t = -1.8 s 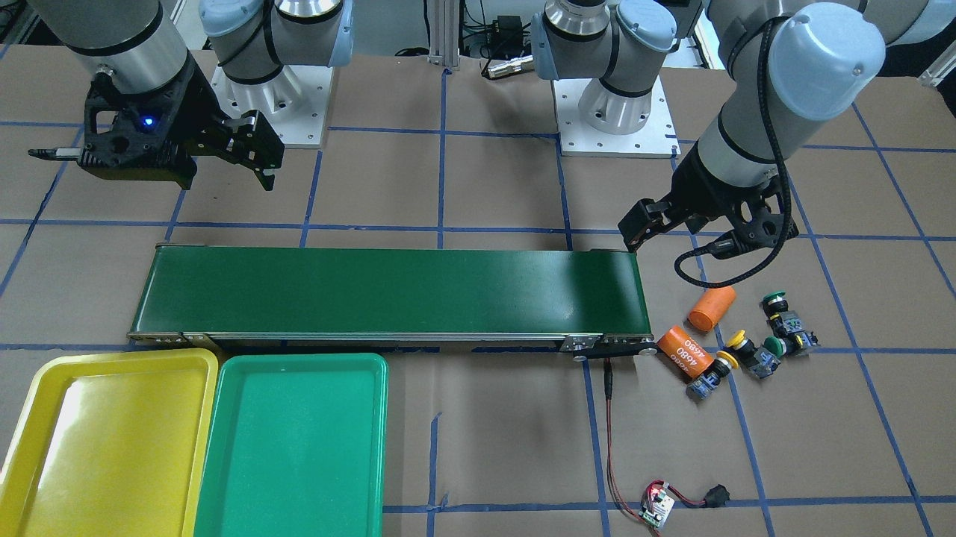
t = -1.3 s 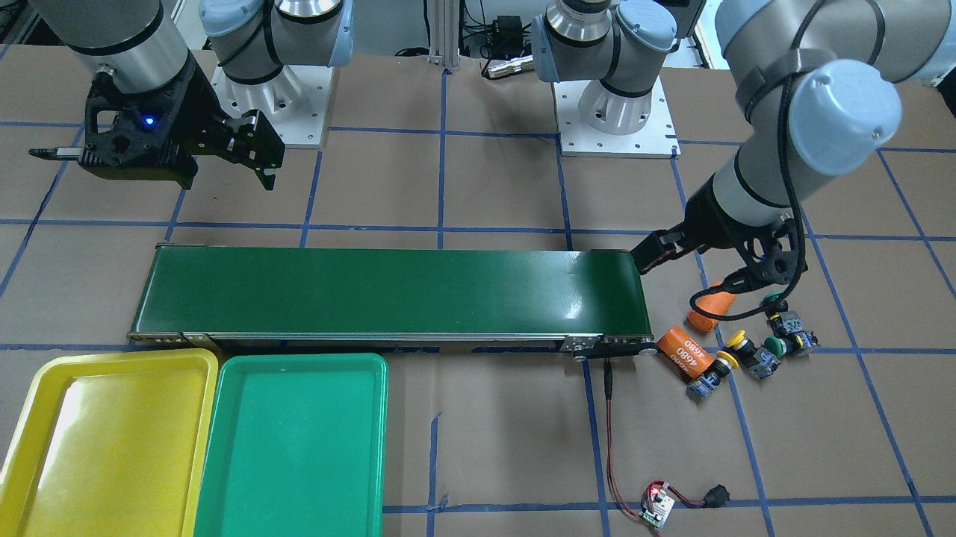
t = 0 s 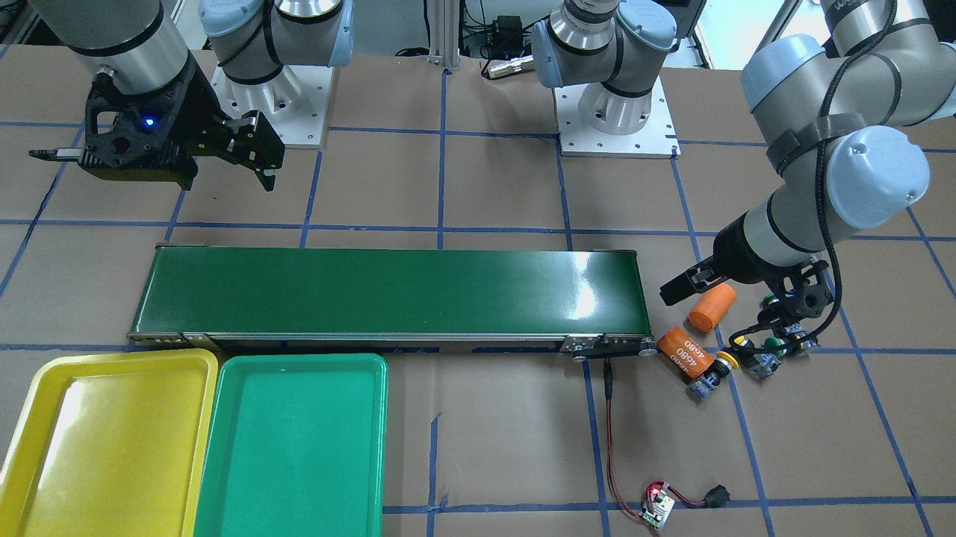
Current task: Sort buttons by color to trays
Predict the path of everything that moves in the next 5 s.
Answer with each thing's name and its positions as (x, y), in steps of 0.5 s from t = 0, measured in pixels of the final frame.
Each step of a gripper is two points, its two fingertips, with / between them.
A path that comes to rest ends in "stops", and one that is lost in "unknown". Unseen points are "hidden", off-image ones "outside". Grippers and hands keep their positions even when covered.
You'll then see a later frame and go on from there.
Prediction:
robot's left gripper: (712, 275)/(666, 298) (712, 275)/(665, 298) (712, 276)/(666, 300) (711, 277)/(665, 300) (711, 277)/(665, 300) (711, 277)/(665, 300) (711, 277)/(665, 300) (712, 275)/(665, 298) (712, 274)/(665, 297) (673, 245)/(613, 254) (677, 209)/(609, 208)

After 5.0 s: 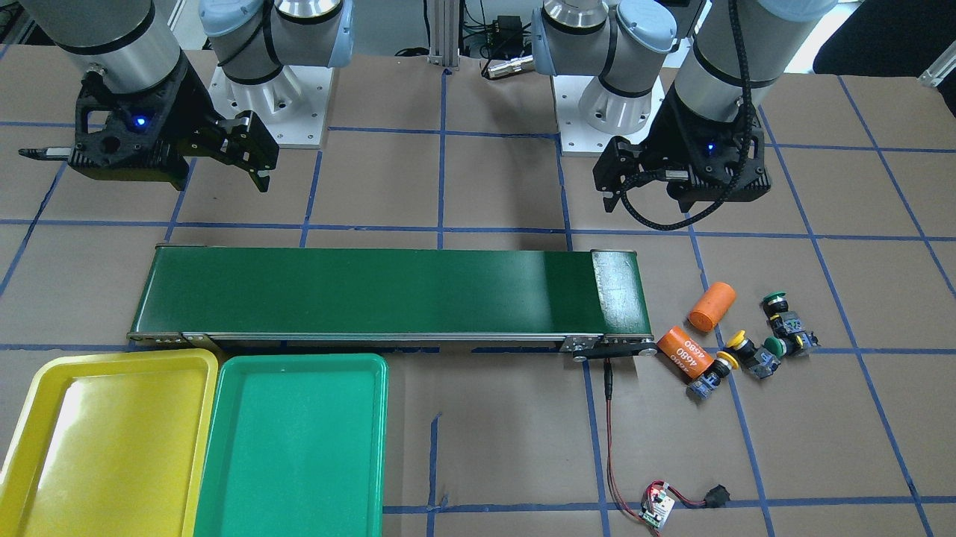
robot's left gripper: (677, 209)/(609, 208) (680, 213)/(612, 212) (680, 213)/(611, 213) (679, 213)/(611, 212) (677, 213)/(609, 213) (680, 219)/(612, 219) (737, 284)/(686, 302) (738, 317)/(701, 351) (719, 336)/(689, 372) (703, 340)/(675, 374) (686, 346)/(667, 365)
robot's right gripper: (263, 185)/(188, 184) (262, 186)/(187, 184) (260, 185)/(184, 184) (255, 189)/(179, 187) (237, 219)/(154, 214) (242, 210)/(162, 203) stops

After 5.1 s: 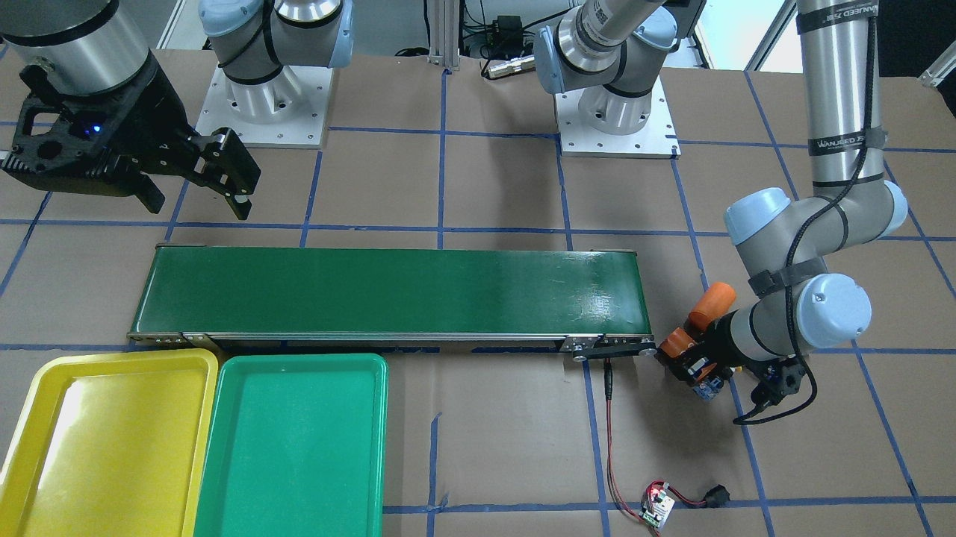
orange cylinder with white 4680 print: (683, 348) (668, 328) (653, 308) (634, 296) (612, 291) (590, 286) (577, 287) (565, 288) (552, 288) (540, 288) (527, 288)
yellow-capped push button: (717, 377) (724, 384) (730, 390) stops
robot's left gripper: (687, 348)/(671, 365) (707, 344)/(686, 357) (686, 310)/(668, 328) (618, 287)/(605, 310) (600, 278)/(588, 305) (626, 271)/(603, 316) (710, 282)/(671, 309) (765, 294)/(719, 297) (742, 298)/(699, 279) (743, 316)/(700, 294) (727, 318)/(698, 303)
robot's right gripper: (243, 212)/(164, 206) (242, 209)/(162, 203) (242, 209)/(162, 202) (242, 208)/(163, 201) (245, 195)/(167, 188) stops

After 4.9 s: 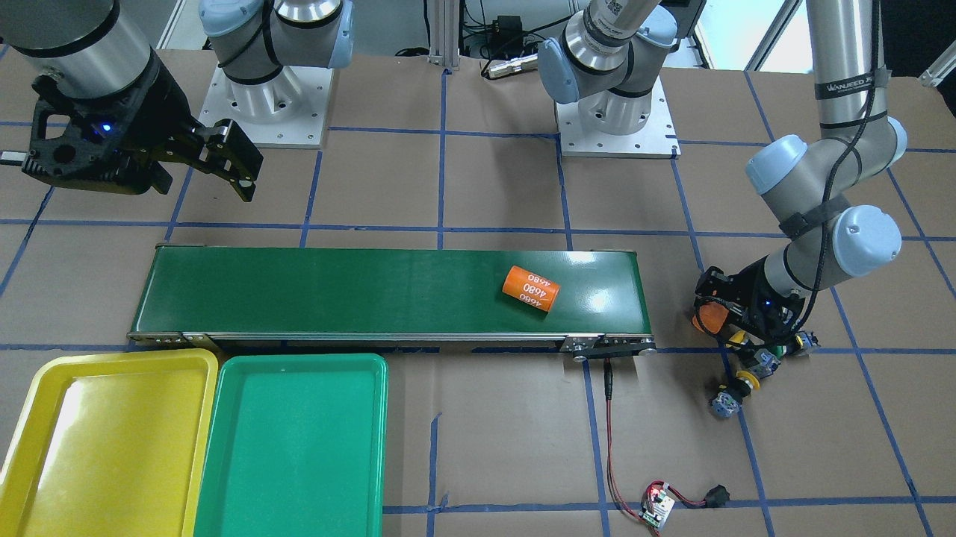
orange cylinder with white 4680 print: (530, 288) (518, 288) (505, 288) (493, 288) (481, 287) (469, 286) (457, 286) (444, 285) (432, 285) (419, 285) (406, 285)
plain orange cylinder: (715, 312) (686, 303) (657, 295) (619, 287) (586, 282) (577, 280) (565, 281) (554, 283) (542, 283) (529, 283) (517, 283)
yellow-capped push button: (733, 394) (733, 394) (733, 394) (733, 394) (733, 394) (733, 394) (733, 394) (733, 394) (733, 394) (725, 388) (689, 342)
robot's left gripper: (730, 319)/(694, 301) (723, 314)/(700, 301) (693, 304)/(669, 286) (618, 296)/(602, 273) (600, 294)/(587, 269) (630, 298)/(600, 253) (716, 328)/(671, 284) (760, 398)/(713, 355) (750, 415)/(708, 377) (733, 405)/(710, 385) (721, 379)/(701, 361)
robot's right gripper: (248, 194)/(172, 187) (248, 194)/(172, 187) (248, 194)/(172, 188) (248, 195)/(172, 188) (248, 194)/(172, 188) (248, 194)/(172, 187) (248, 196)/(171, 190) (242, 201)/(165, 193) (222, 201)/(146, 191) stops

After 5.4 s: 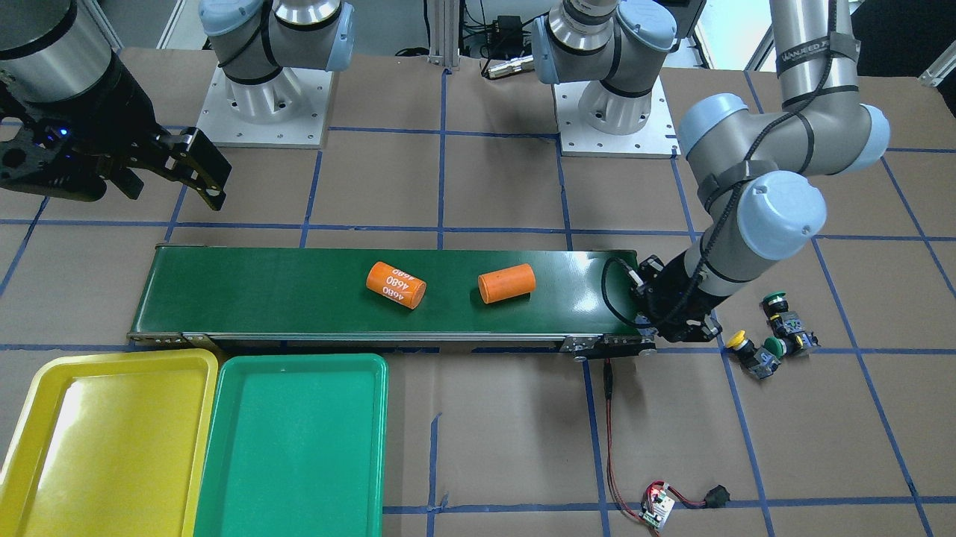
orange cylinder with white 4680 print: (396, 285) (384, 284) (371, 283) (357, 283) (344, 283) (331, 282) (318, 282) (306, 282) (295, 281) (283, 280) (269, 280)
plain orange cylinder: (506, 283) (494, 283) (482, 283) (469, 283) (456, 283) (443, 283) (431, 283) (419, 283) (407, 283) (395, 283) (383, 283)
yellow-capped push button: (659, 303) (589, 291) (578, 290) (572, 291) (559, 291) (547, 291) (534, 291) (522, 291) (512, 291) (500, 291) (487, 291)
robot's left gripper: (661, 332)/(644, 313) (587, 303)/(575, 282) (576, 300)/(566, 280) (622, 312)/(594, 273) (715, 327)/(666, 294) (765, 334)/(714, 327) (781, 340)/(735, 353) (771, 318)/(738, 346) (770, 326)/(741, 358) (753, 340)/(728, 363) (736, 351)/(721, 362)
robot's right gripper: (218, 202)/(142, 192) (217, 202)/(141, 192) (219, 205)/(144, 195) (219, 205)/(144, 196) (220, 205)/(144, 198) (220, 205)/(144, 198) (237, 198)/(160, 192) (263, 196)/(185, 193) stops

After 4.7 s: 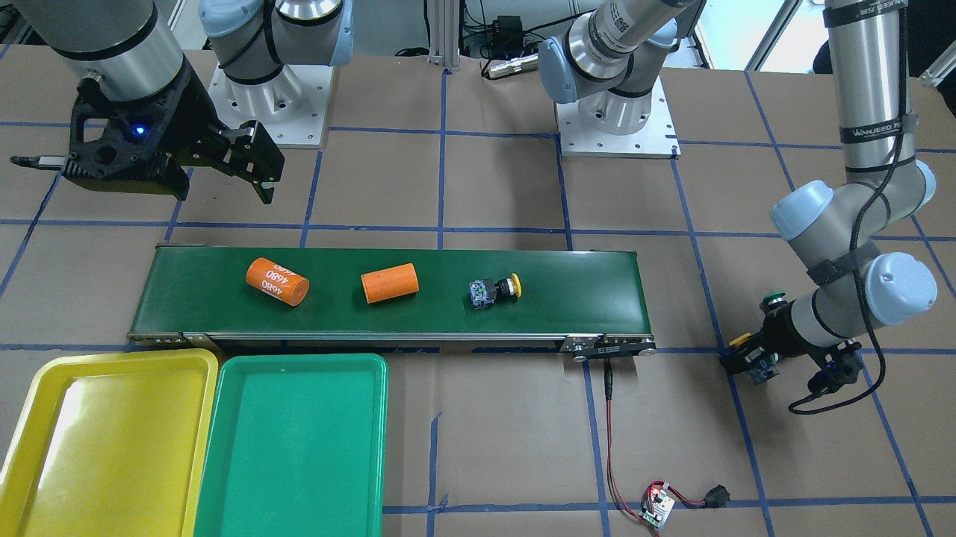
orange cylinder with white 4680 print: (276, 280) (263, 280) (252, 279) (241, 277) (230, 276) (218, 276) (206, 276) (194, 275) (182, 274) (169, 273) (155, 273)
plain orange cylinder: (390, 283) (377, 283) (365, 283) (352, 282) (340, 282) (328, 282) (316, 282) (305, 282) (292, 282) (279, 282) (267, 281)
yellow-capped push button: (494, 291) (482, 291) (470, 291) (458, 291) (447, 291) (435, 291) (424, 291) (412, 290) (400, 289) (388, 289) (375, 289)
yellow-capped push button: (753, 358) (752, 357) (716, 332) (658, 293) (618, 271) (605, 279) (593, 285) (585, 286) (575, 286) (562, 286) (551, 286)
robot's left gripper: (745, 345)/(721, 364) (733, 353)/(725, 358) (723, 324)/(719, 325) (674, 285)/(669, 284) (610, 261)/(606, 257) (601, 280)/(599, 276) (603, 291)/(589, 270) (617, 299)/(588, 254) (684, 323)/(644, 277) (777, 353)/(733, 313) (807, 368)/(766, 329)

